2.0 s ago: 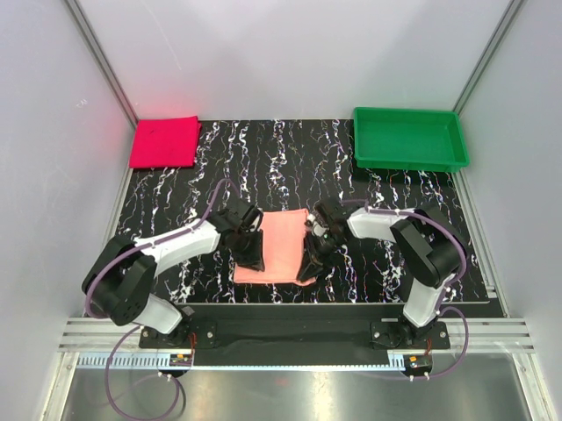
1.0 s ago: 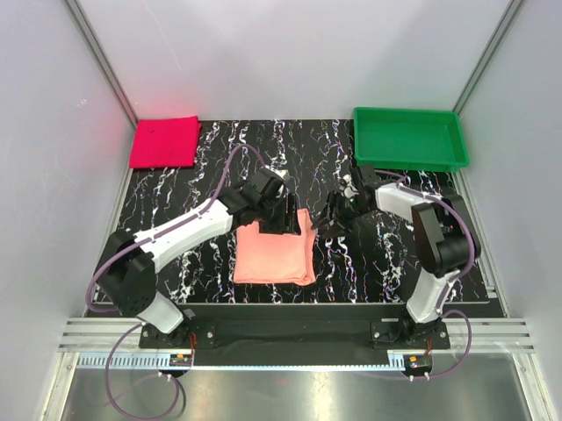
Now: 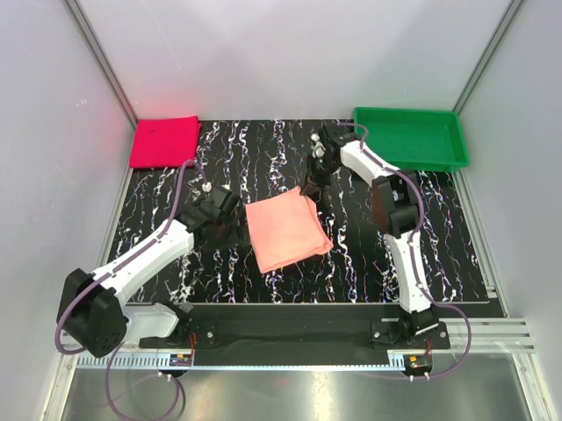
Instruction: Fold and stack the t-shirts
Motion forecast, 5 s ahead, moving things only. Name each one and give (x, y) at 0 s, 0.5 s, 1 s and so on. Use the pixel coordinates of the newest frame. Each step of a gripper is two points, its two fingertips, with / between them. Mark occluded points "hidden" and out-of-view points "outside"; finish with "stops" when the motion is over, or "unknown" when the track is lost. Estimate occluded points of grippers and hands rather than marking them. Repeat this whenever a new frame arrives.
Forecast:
salmon pink folded t-shirt: (286, 230) (291, 223) (301, 232) (312, 243) (317, 249) (317, 249) (317, 249) (317, 249) (316, 248) (320, 245) (321, 244)
robot's left gripper: (223, 246)/(247, 242) (249, 243)/(265, 240) (292, 247)/(301, 246) (320, 234)/(335, 231) (248, 231)/(264, 224) (228, 244)/(242, 232) (218, 249)/(230, 235) (226, 253)/(238, 233) (264, 252)/(274, 231) (288, 247)/(300, 225) (280, 253)/(296, 232)
robot's right gripper: (301, 195)/(301, 195) (303, 192)/(315, 195) (334, 231)/(338, 233) (353, 223)/(368, 230) (313, 237)/(336, 236) (289, 285)/(304, 257) (291, 292)/(296, 266) (292, 277)/(293, 272) (297, 253)/(297, 253) (307, 250)/(307, 250) (308, 246)/(308, 246)

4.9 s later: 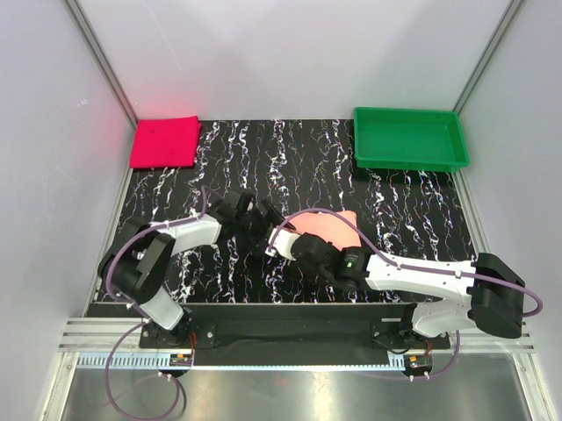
salmon pink folded t-shirt: (321, 244) (321, 244) (319, 245) (318, 246) (318, 246) (318, 246) (302, 238) (266, 211) (223, 163) (206, 144) (192, 137)
robot's left gripper: (278, 250)/(294, 229) (289, 252)/(304, 230) (280, 248)/(294, 224) (284, 241)/(297, 217) (286, 244)/(300, 221) (289, 235)/(292, 232) (277, 218)/(277, 218) (249, 182)/(249, 182) (213, 136)/(213, 136) (202, 109)/(202, 109) (187, 110)/(187, 110)
robot's right gripper: (308, 246)/(308, 246) (308, 246)/(308, 246) (308, 244)/(308, 244) (309, 245)/(309, 245) (309, 245)/(309, 245) (308, 248)/(308, 248) (305, 262)/(324, 235) (313, 257)/(339, 239) (316, 247)/(343, 230) (322, 239)/(349, 224) (322, 234)/(348, 219)

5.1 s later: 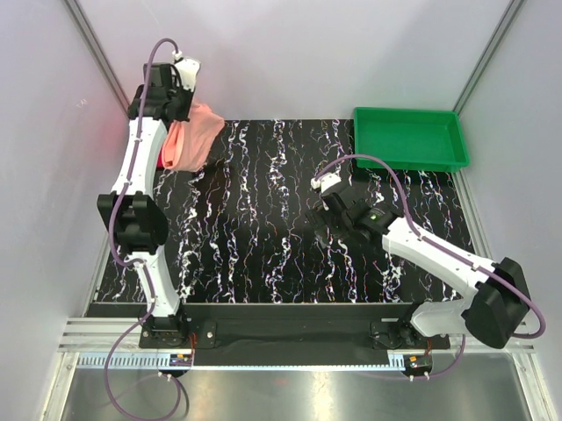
salmon pink folded t-shirt: (190, 137) (180, 131) (183, 132) (184, 130) (189, 133) (191, 138) (193, 138) (186, 142) (178, 138) (173, 137) (169, 136)
robot's left gripper: (184, 109)/(184, 109) (173, 103)/(173, 103) (176, 107)/(176, 107) (177, 105)/(177, 105) (182, 111)/(182, 111) (183, 114)/(183, 114) (185, 114)/(185, 114) (173, 116)/(173, 116) (162, 111)/(162, 111) (156, 111)/(156, 111) (146, 110)/(146, 110)
robot's right gripper: (322, 235)/(348, 220) (320, 233)/(346, 219) (317, 230)/(343, 217) (316, 231)/(342, 217) (315, 232)/(340, 218) (313, 231)/(338, 218) (312, 230)/(337, 217) (308, 228)/(334, 215) stops

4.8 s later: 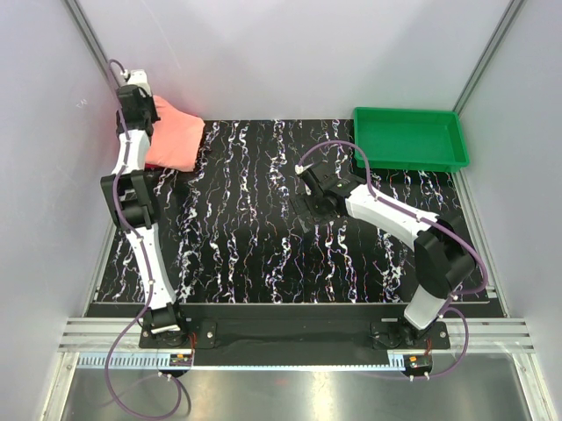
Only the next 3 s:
salmon pink folded t-shirt: (170, 136) (167, 137) (163, 139) stops
robot's left gripper: (148, 110)/(149, 110) (143, 113)/(143, 113) (140, 118)/(140, 118) (126, 125)/(147, 117) (145, 100)/(146, 100) (168, 136)/(181, 132) (228, 204)/(243, 200)
robot's right gripper: (307, 227)/(332, 216) (308, 227)/(333, 216) (310, 228)/(335, 217) (309, 230)/(334, 219) (310, 237)/(336, 230) (312, 228)/(338, 226) (350, 244)/(361, 258)

